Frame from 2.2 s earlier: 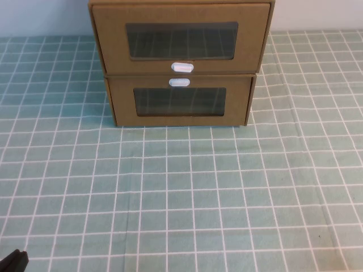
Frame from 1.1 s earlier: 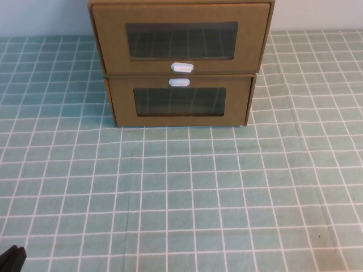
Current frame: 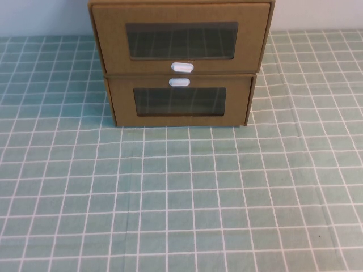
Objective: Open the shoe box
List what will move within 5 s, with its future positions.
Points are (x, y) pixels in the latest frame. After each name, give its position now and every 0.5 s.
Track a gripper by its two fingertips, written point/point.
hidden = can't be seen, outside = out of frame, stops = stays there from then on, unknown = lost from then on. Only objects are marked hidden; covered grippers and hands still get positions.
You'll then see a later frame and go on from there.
brown cardboard drawer with window and white handle: (181, 39) (181, 39) (181, 39) (181, 39) (182, 41) (183, 44) (184, 47) (183, 47) (180, 49) stops
left gripper: outside outside outside outside outside (173, 0)/(175, 2) (181, 0)/(183, 3) (181, 0)/(183, 3) (179, 1)/(180, 4) stops
right gripper: outside outside outside outside outside (250, 189)/(276, 90) (236, 162)/(260, 58) (193, 152)/(218, 63) (179, 122)/(204, 66) (181, 104)/(199, 66) (182, 86)/(195, 66)

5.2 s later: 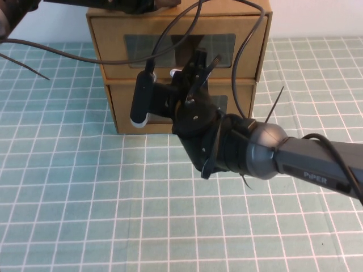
brown cardboard drawer with window and white handle: (179, 48) (178, 54) (180, 75) (179, 79) (178, 79) (180, 76) stops
left gripper: (178, 1)/(179, 4) (173, 0)/(175, 1) (175, 0)/(176, 2) (177, 0)/(179, 2) (174, 0)/(176, 1) outside outside (2, 108)/(11, 113) (5, 125)/(15, 129) outside (0, 243)/(2, 247)
right gripper: (183, 79)/(193, 66) (180, 94)/(188, 80) (180, 143)/(192, 130) (187, 154)/(208, 126) (185, 187)/(251, 93) (291, 157)/(298, 59) outside outside outside outside outside

